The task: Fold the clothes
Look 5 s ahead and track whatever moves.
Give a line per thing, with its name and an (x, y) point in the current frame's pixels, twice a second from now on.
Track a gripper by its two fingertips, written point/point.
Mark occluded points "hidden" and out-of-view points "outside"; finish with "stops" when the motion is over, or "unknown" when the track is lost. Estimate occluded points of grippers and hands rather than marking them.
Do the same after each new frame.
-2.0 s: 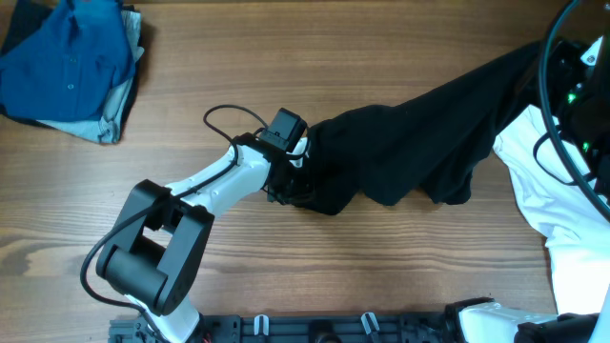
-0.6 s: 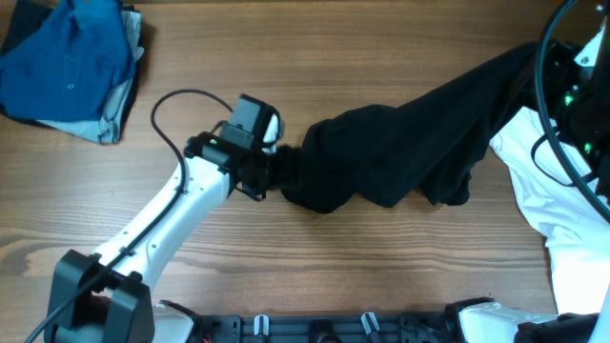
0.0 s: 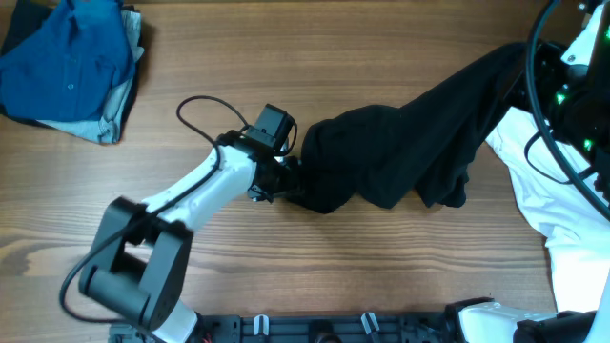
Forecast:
black t-shirt: (413, 143) (409, 144) (407, 145) (393, 143) (371, 139) (349, 136) (328, 112) (311, 113) (295, 155) (279, 162) (270, 167)
robot's left gripper: (275, 191)/(302, 186) (283, 180)/(298, 177) (294, 181)/(294, 181) (289, 179)/(289, 179) (234, 146)/(234, 146) (157, 154)/(158, 153) (126, 140)/(126, 140) (117, 137)/(118, 137) (124, 140)/(124, 140) (128, 147)/(128, 147) (137, 142)/(137, 142)
robot's right gripper: (523, 55)/(524, 55) (516, 61)/(516, 61) (512, 67)/(513, 67) (512, 67)/(513, 67) (499, 62)/(500, 63) (481, 32)/(482, 32) outside outside (442, 54)/(443, 54) (383, 75)/(418, 82) (332, 102)/(375, 100)

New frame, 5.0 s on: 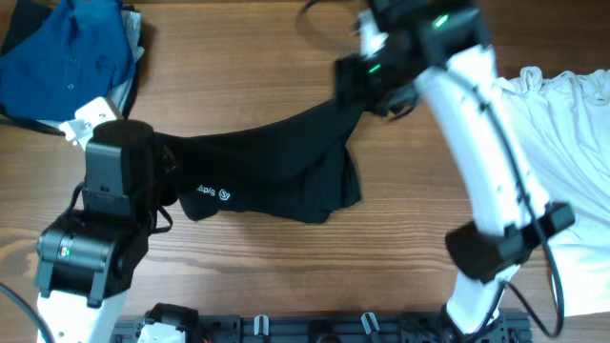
black t-shirt: (270, 167) (270, 167) (273, 166) (271, 166) (271, 166) (270, 166) (270, 165) (269, 165) (272, 165) (276, 166) (291, 154)
robot's left gripper: (137, 142)/(137, 142) (139, 141)/(139, 141) (139, 141)/(139, 141) (139, 141)/(139, 141) (139, 144)/(140, 144) (140, 145)/(140, 145) (140, 146)/(140, 145) (140, 146)/(140, 146) (141, 146)/(141, 146) (143, 146)/(143, 146) (149, 135)/(149, 135)
robot's right gripper: (332, 102)/(375, 100) (323, 159)/(350, 155) (325, 207)/(355, 203) (301, 220)/(338, 212) (297, 218)/(334, 210) (313, 227)/(325, 225) (303, 219)/(343, 216) (315, 211)/(326, 210) (330, 213)/(331, 213) (362, 130)/(363, 130) (411, 79)/(412, 79)

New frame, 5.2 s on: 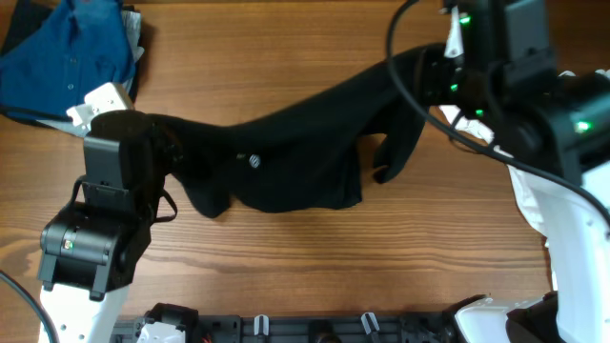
black t-shirt: (300, 146) (314, 108) (315, 80) (301, 58) (286, 35) (285, 15) (279, 13) (274, 10) (272, 12) (272, 15) (272, 19)
robot's left gripper: (149, 125)/(150, 125) (134, 91)/(135, 91) (88, 38)/(88, 38) outside outside outside outside outside outside outside outside
robot's right gripper: (435, 57)/(436, 57) (504, 25)/(505, 26) outside outside outside outside outside outside outside outside outside

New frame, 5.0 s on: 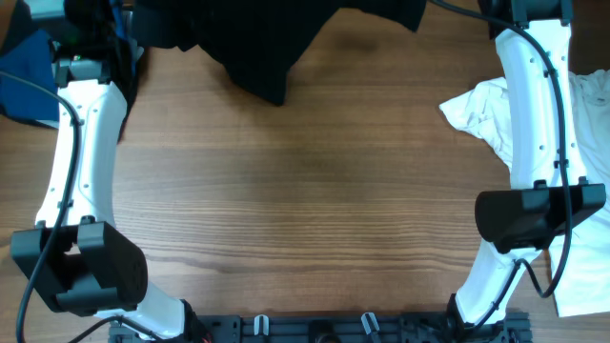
black t-shirt: (272, 19) (286, 30) (294, 38) (293, 65) (289, 93) (285, 103) (292, 115) (296, 129) (297, 142) (296, 147) (294, 150)
robot's left gripper: outside outside outside (155, 37)/(155, 37) (150, 102)/(151, 102) (161, 110)/(161, 110) (192, 152)/(193, 152) (201, 176)/(201, 176) (206, 206)/(206, 206) (194, 227)/(223, 216) (204, 209)/(243, 191)
robot's right gripper: outside outside outside (419, 52)/(419, 52) (403, 73)/(404, 73) (408, 105)/(409, 106) (408, 127)/(408, 128) (411, 174)/(412, 174) (413, 228)/(414, 229) (390, 229)/(434, 242) (388, 225)/(432, 238)

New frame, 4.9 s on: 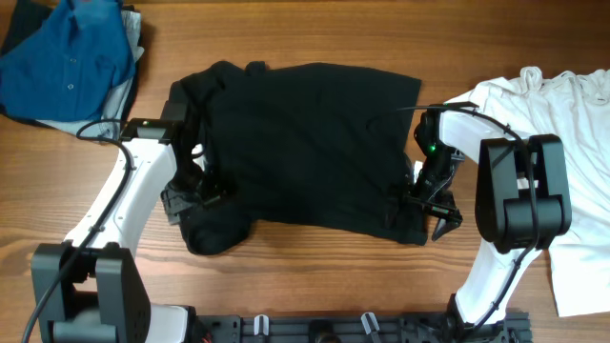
robot's left gripper: (196, 219)/(237, 201) (220, 201)/(259, 182) (251, 178)/(251, 178) (236, 128)/(236, 128) (201, 88)/(206, 86) (209, 106)/(214, 104) (204, 57)/(209, 55) (222, 94)/(225, 93) (211, 63)/(212, 63) (218, 95)/(219, 94) (215, 67)/(216, 66)
robot's right gripper: (389, 226)/(432, 239) (396, 188)/(442, 201) (413, 137)/(461, 145) (433, 108)/(434, 108) (405, 112)/(425, 113) (402, 71)/(431, 70) (373, 48)/(407, 36) (369, 14)/outside (341, 40)/(401, 7) (320, 77)/(375, 41) (327, 99)/(383, 67)

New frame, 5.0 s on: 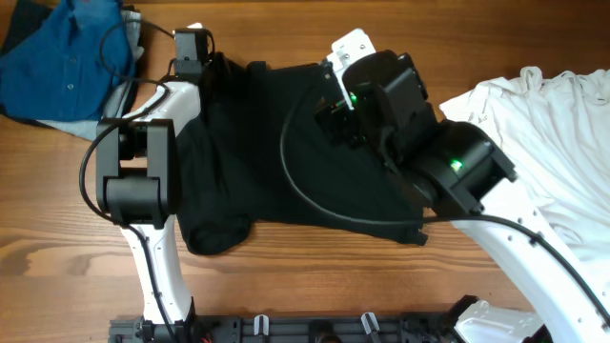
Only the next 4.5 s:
black t-shirt: (292, 151) (292, 151) (292, 151) (292, 150) (292, 150) (292, 150) (293, 152) (296, 157) (300, 164) (303, 167)
robot's left gripper: (215, 67)/(216, 66) (204, 69)/(219, 63) (205, 83)/(229, 74) (218, 86)/(219, 86) (218, 84)/(218, 84) (201, 48)/(201, 48) (221, 60)/(221, 60) (225, 110)/(225, 110) (230, 143)/(230, 143) (258, 176)/(258, 176)
robot's right gripper: (327, 99)/(383, 67) (336, 107)/(393, 75) (330, 127)/(384, 94) (326, 139)/(378, 105) (355, 121)/(364, 116) (359, 113)/(359, 113) (392, 105)/(392, 105) (403, 105)/(404, 105) (402, 108)/(403, 108) (392, 109)/(405, 109)

